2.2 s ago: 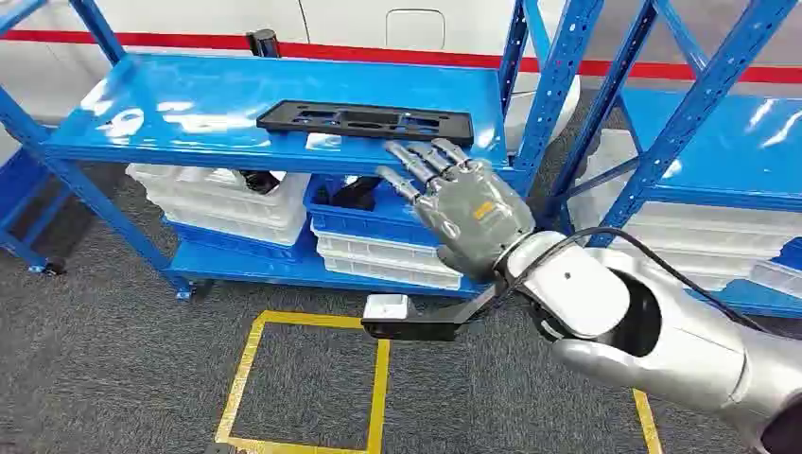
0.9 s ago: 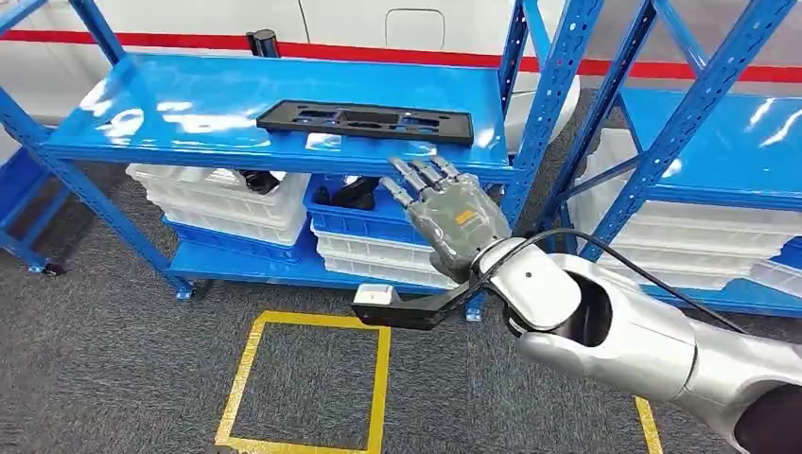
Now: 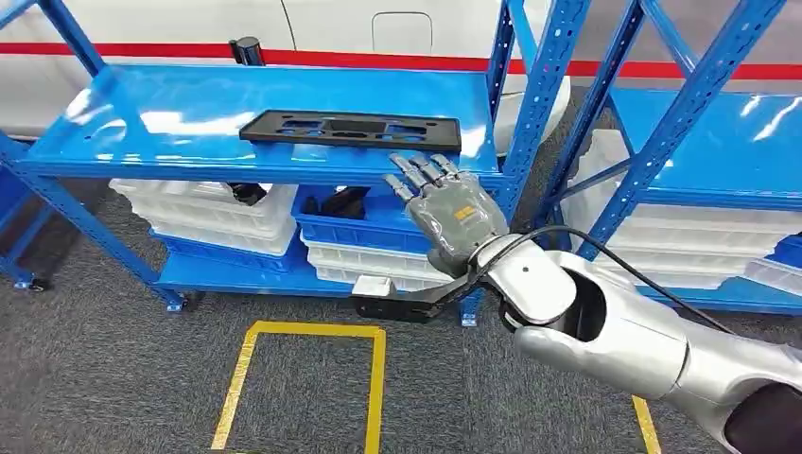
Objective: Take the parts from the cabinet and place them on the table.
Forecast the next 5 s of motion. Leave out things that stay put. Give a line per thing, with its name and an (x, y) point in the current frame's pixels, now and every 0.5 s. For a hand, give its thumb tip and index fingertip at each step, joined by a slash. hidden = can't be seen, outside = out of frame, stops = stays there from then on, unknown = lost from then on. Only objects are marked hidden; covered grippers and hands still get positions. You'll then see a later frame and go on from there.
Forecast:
black plastic license plate holder: (352, 130) (369, 130) (381, 132) (377, 142) (373, 151) (378, 159) (379, 171) (384, 185) (386, 203) (385, 222) (376, 242)
right robot hand: (430, 236)/(386, 177) (430, 236)/(387, 176) (434, 234)/(393, 174) (456, 223)/(425, 165) (478, 213)/(456, 156) (471, 216)/(451, 159) (451, 229)/(428, 167) (433, 241)/(406, 177) (431, 253)/(401, 201) (433, 261)/(404, 221) (442, 266)/(414, 227)

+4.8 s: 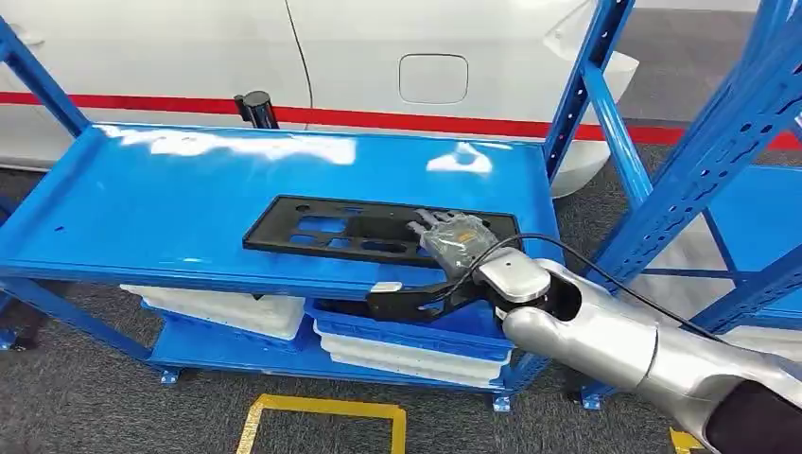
black plastic license plate holder: (385, 233) (379, 249) (395, 253) (405, 242) (405, 203) (387, 180) (370, 157) (365, 154) (360, 150) (359, 144) (361, 138)
right robot hand: (439, 263)/(410, 225) (447, 268)/(422, 233) (456, 270)/(436, 243) (460, 261)/(442, 238) (459, 228)/(439, 198) (457, 216)/(437, 178) (456, 204)/(435, 158) (456, 204)/(435, 157) (455, 203)/(433, 155) (457, 201)/(435, 153) (463, 199)/(441, 151)

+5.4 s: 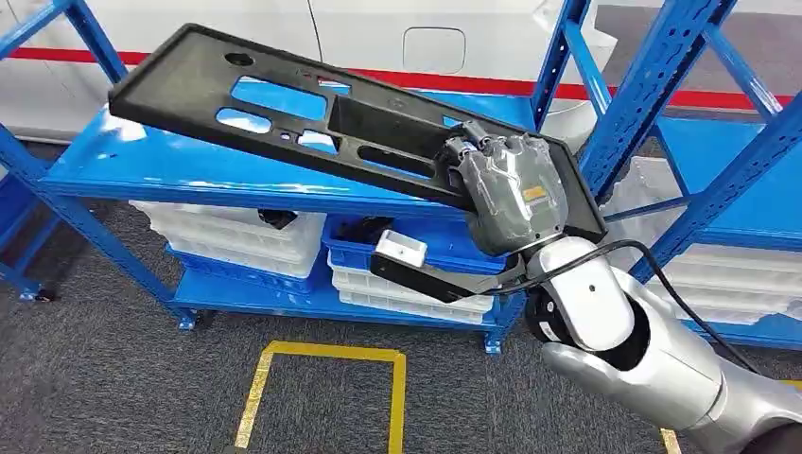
black plastic license plate holder: (363, 133) (359, 129) (353, 125) (346, 118) (338, 110) (341, 110) (345, 117) (347, 117) (341, 118) (332, 112) (328, 114)
right robot hand: (467, 198)/(446, 149) (465, 197)/(443, 149) (463, 196)/(439, 148) (458, 192)/(434, 142) (454, 188)/(429, 137) (454, 188)/(429, 137) (454, 192)/(430, 140) (455, 192)/(430, 141) (450, 193)/(425, 142) (444, 188)/(420, 137) (441, 189)/(417, 139)

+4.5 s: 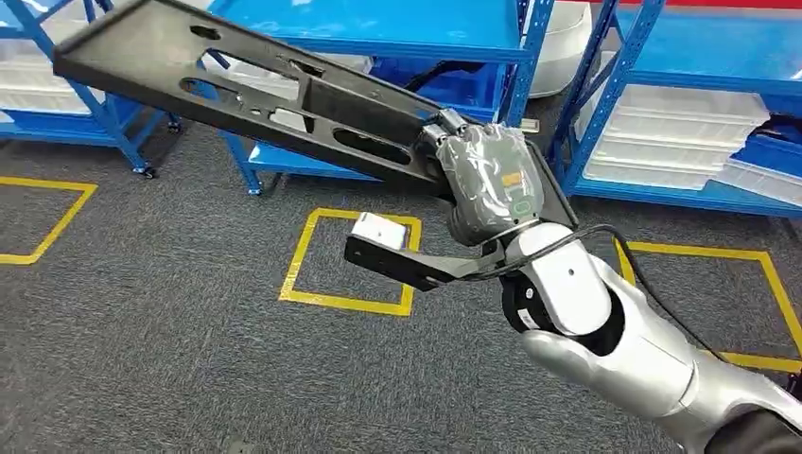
black plastic license plate holder: (332, 112) (328, 114) (332, 112) (318, 106) (304, 101) (299, 115) (291, 125) (278, 132) (282, 135) (293, 131) (303, 138)
right robot hand: (444, 188)/(420, 137) (441, 189)/(417, 139) (442, 187)/(419, 135) (434, 186)/(409, 134) (426, 186)/(399, 133) (425, 196)/(398, 143) (419, 204)/(391, 153) (410, 211)/(378, 161) (412, 215)/(379, 165) (415, 218)/(385, 168) (418, 223)/(388, 174)

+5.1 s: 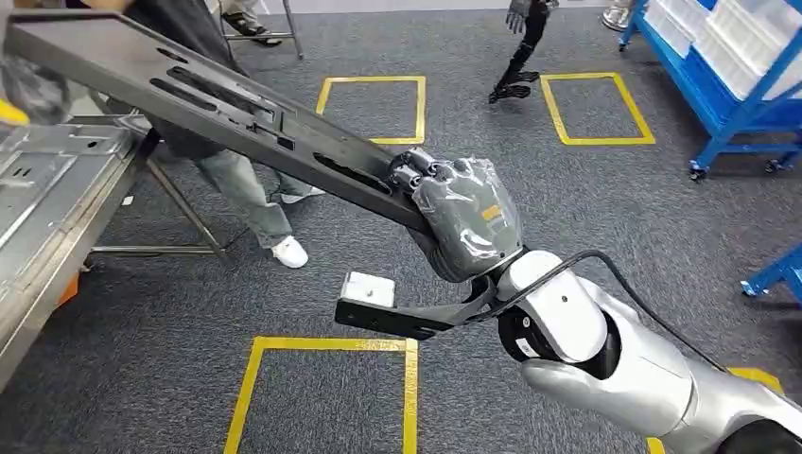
black plastic license plate holder: (305, 140) (301, 132) (301, 145) (292, 164) (280, 175) (280, 176) (289, 181) (306, 183) (326, 184) (353, 183) (379, 182)
right robot hand: (419, 225)/(388, 176) (415, 222)/(385, 173) (410, 225)/(380, 177) (409, 229)/(378, 183) (409, 232)/(377, 188) (408, 233)/(377, 188) (413, 235)/(382, 190) (420, 231)/(392, 190) (432, 228)/(405, 189) (448, 225)/(423, 188) (465, 221)/(441, 187)

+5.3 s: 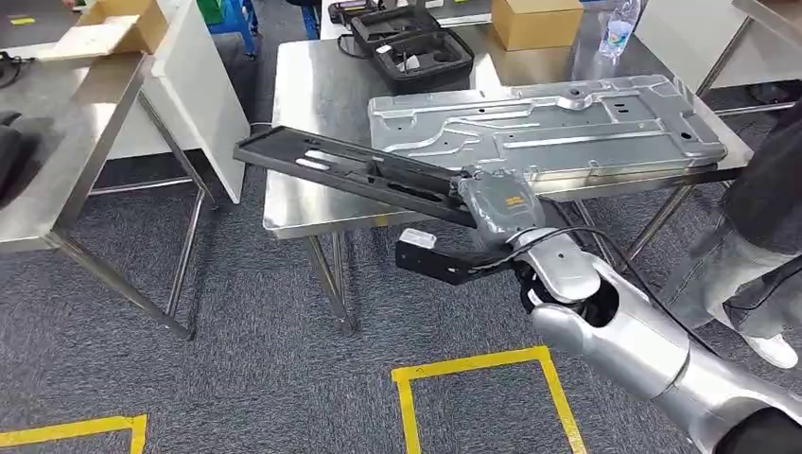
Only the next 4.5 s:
black plastic license plate holder: (395, 182) (382, 183) (380, 186) (373, 197) (363, 215) (352, 234) (341, 252) (362, 259) (382, 267) (395, 271)
right robot hand: (475, 219)/(452, 187) (460, 221)/(434, 187) (456, 222)/(430, 188) (449, 227)/(421, 191) (435, 239)/(407, 205) (421, 251)/(393, 219) (407, 263)/(378, 233) (421, 273)/(393, 242) (434, 282)/(407, 251) (442, 287)/(416, 256)

